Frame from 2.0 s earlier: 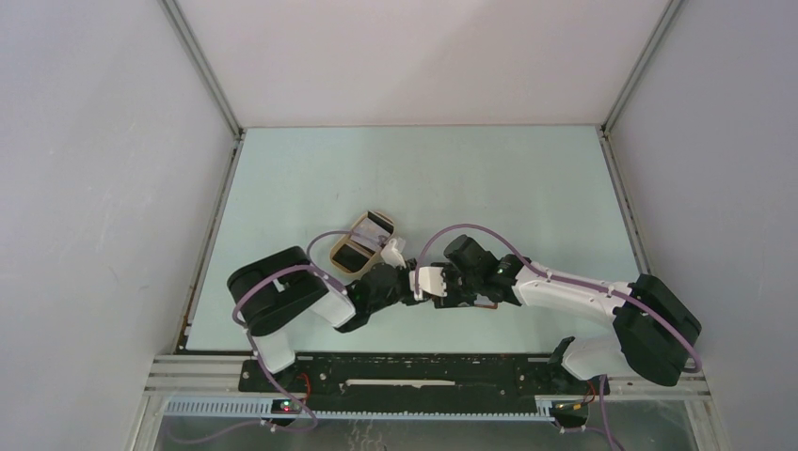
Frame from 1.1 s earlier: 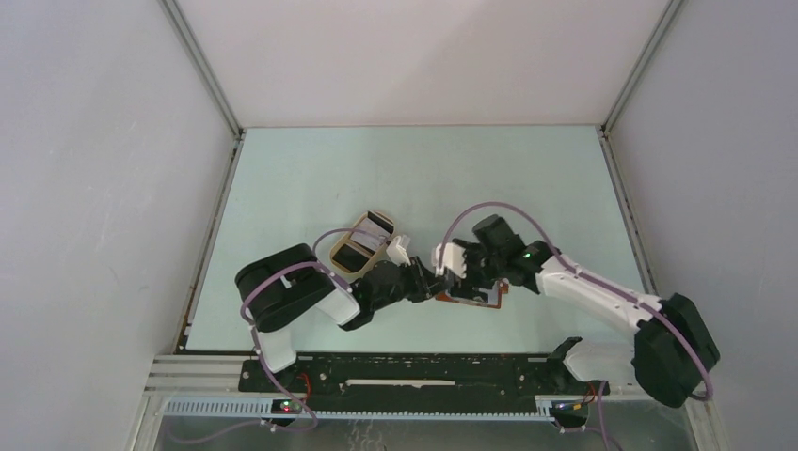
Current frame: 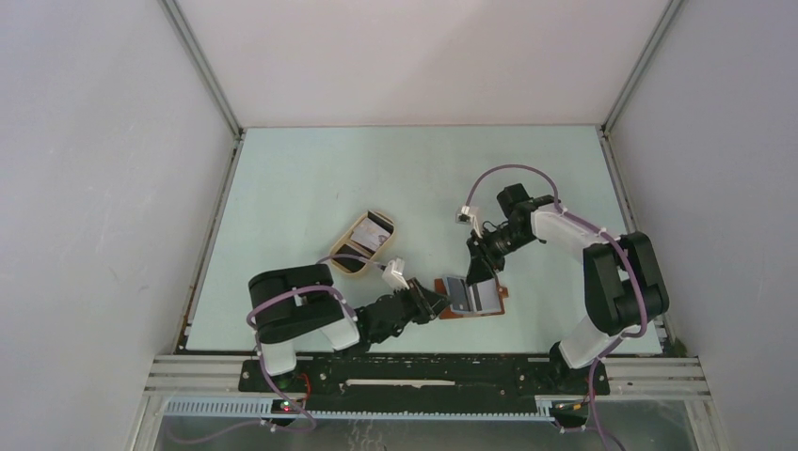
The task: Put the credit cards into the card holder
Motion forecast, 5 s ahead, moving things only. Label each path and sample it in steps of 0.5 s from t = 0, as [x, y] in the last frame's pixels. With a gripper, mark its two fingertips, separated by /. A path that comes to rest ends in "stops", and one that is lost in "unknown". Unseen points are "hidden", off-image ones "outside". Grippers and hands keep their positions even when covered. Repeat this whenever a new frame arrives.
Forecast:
robot's left gripper: [450, 297]/[452, 297] [451, 293]/[453, 293] [450, 291]/[453, 290] [452, 290]/[454, 290] [452, 290]/[454, 290] [452, 290]/[455, 289] [449, 287]/[454, 285] [447, 282]/[450, 281] [452, 282]/[452, 282] [464, 285]/[464, 285] [479, 291]/[482, 291]
robot's right gripper: [466, 283]/[467, 278] [464, 296]/[464, 272] [460, 312]/[457, 278] [461, 313]/[461, 280] [459, 314]/[459, 282] [460, 309]/[462, 277] [462, 307]/[464, 276] [462, 305]/[464, 275] [462, 305]/[465, 275] [471, 289]/[476, 257] [491, 277]/[497, 250]

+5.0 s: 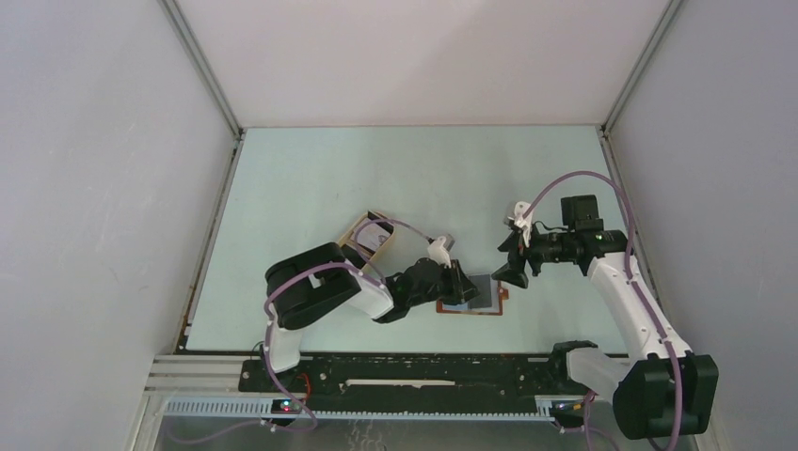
robot's left gripper: [480, 290]/[482, 290] [476, 288]/[480, 288] [434, 260]/[440, 263] [358, 226]/[380, 223] [347, 221]/[366, 215] [344, 233]/[358, 224] [350, 242]/[363, 231] stops
robot's right gripper: [492, 275]/[498, 249] [491, 270]/[492, 263] [483, 279]/[483, 279] [466, 247]/[467, 241] [398, 221]/[403, 211] [379, 219]/[386, 208] [374, 226]/[380, 216] [381, 233]/[387, 224] [387, 222]/[392, 214] stops

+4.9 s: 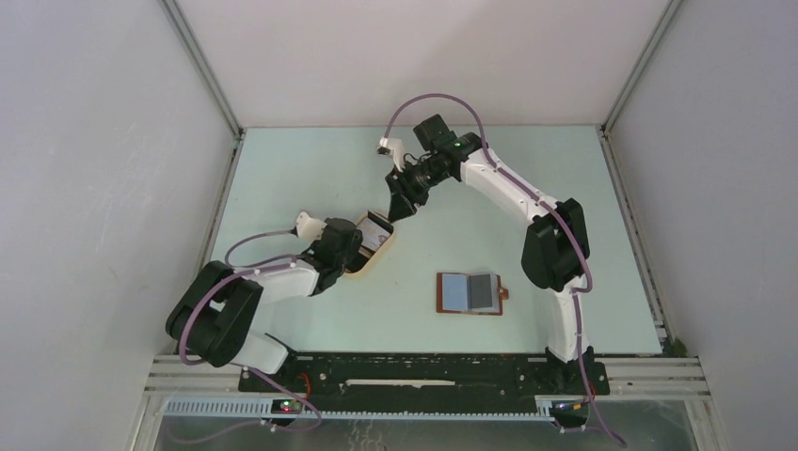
white credit card: [370, 235] [370, 235] [370, 235] [367, 236] [361, 242] [356, 245] [363, 240] [372, 240] stops
robot's left gripper: [352, 240]/[357, 232] [352, 241]/[356, 236] [356, 232]/[356, 232] [351, 228]/[351, 228] [344, 238]/[344, 238] [338, 236]/[338, 236] [348, 232]/[348, 232] [360, 230]/[360, 230] [363, 228]/[363, 228] [364, 239]/[373, 240] [374, 250]/[378, 250]
robot's right gripper: [391, 219]/[395, 211] [390, 219]/[395, 211] [390, 218]/[395, 210] [389, 220]/[394, 212] [381, 232]/[384, 224] [370, 239]/[373, 233] [377, 234]/[381, 227] [377, 234]/[381, 228] [377, 235]/[377, 235] stops

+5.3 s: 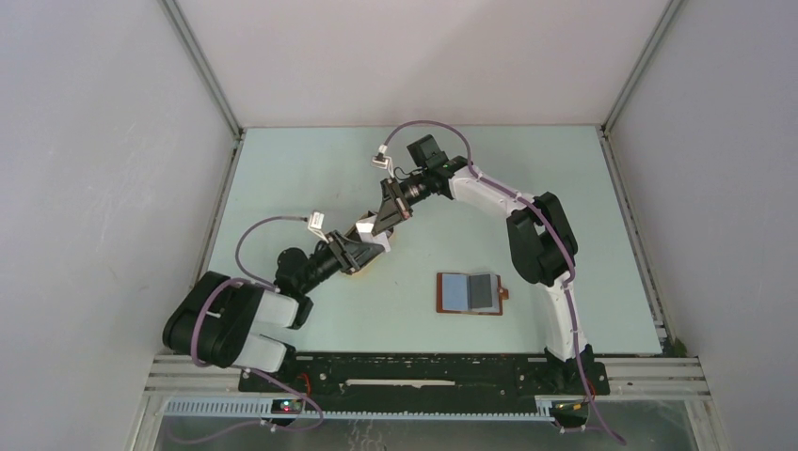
white credit card: [373, 235] [372, 234] [372, 234] [373, 237] [372, 235] [371, 234] [371, 235] [370, 235] [367, 236] [362, 235] [357, 230]
robot's left gripper: [378, 246]/[382, 245] [381, 244]/[382, 243] [381, 243]/[381, 243] [381, 246]/[381, 246] [380, 245]/[380, 245] [379, 244]/[379, 244] [379, 245]/[379, 245] [380, 246]/[380, 246] [376, 244]/[376, 244] [370, 241]/[370, 241] [362, 236]/[363, 234]

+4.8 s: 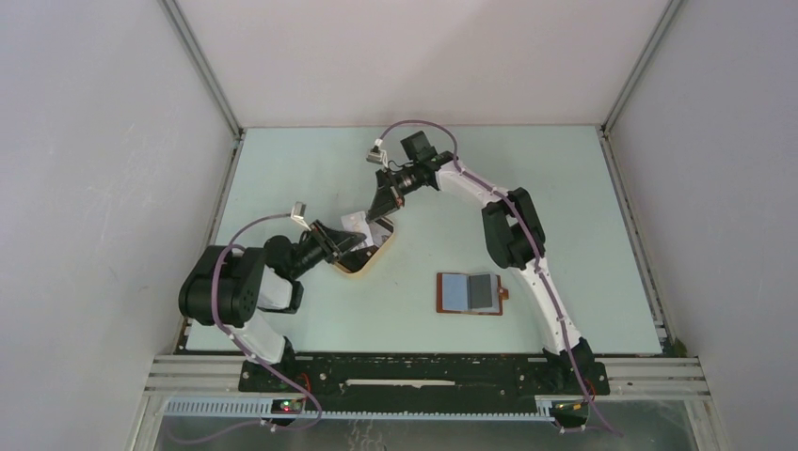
white credit card: [358, 230] [358, 228] [362, 224] [366, 219] [367, 224] [368, 231] [369, 234] [370, 229] [374, 234] [397, 261] [421, 283]
pale grey credit card: [372, 234] [370, 236] [366, 243] [383, 269] [388, 277] stops
robot's left gripper: [363, 236]/[364, 234] [361, 236]/[362, 234] [357, 233]/[358, 232] [354, 234]/[354, 234] [349, 230]/[350, 229] [340, 234]/[347, 233] [338, 241]/[353, 237] [351, 236]/[362, 232] [366, 233]/[368, 232] [376, 244]/[376, 244] [420, 282]/[420, 282]
robot's right gripper: [367, 221]/[367, 221] [370, 216]/[370, 216] [375, 211]/[375, 211] [374, 206]/[374, 206] [376, 211]/[376, 211] [375, 221]/[375, 221] [377, 224]/[377, 224] [377, 219]/[377, 219] [378, 223]/[378, 223] [401, 231]/[402, 228] [478, 289]/[478, 289]

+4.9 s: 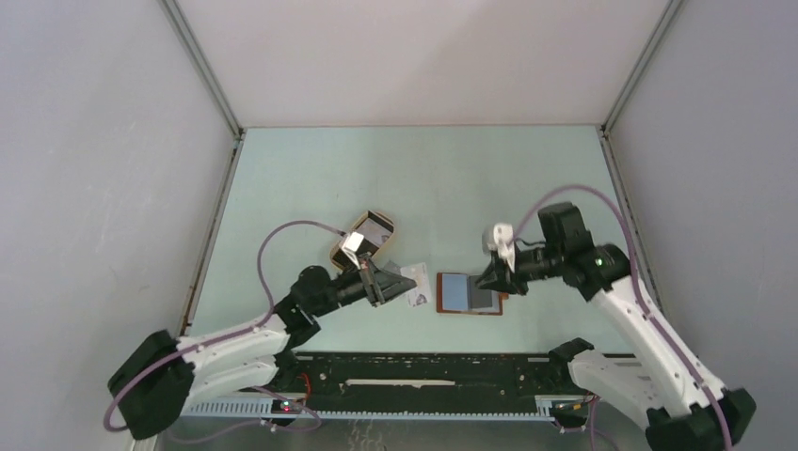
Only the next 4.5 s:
white credit card: [416, 284] [452, 277] [458, 283] [458, 284] [459, 285] [459, 286] [462, 287] [464, 292] stops
robot's left gripper: [415, 282]/[415, 282] [451, 270]/[451, 270] [458, 273]/[458, 273] [458, 271]/[458, 271] [457, 277]/[457, 277] [455, 278]/[455, 278] [457, 281]/[457, 281] [462, 283]/[462, 283] [463, 286]/[463, 286] [463, 291]/[463, 291]

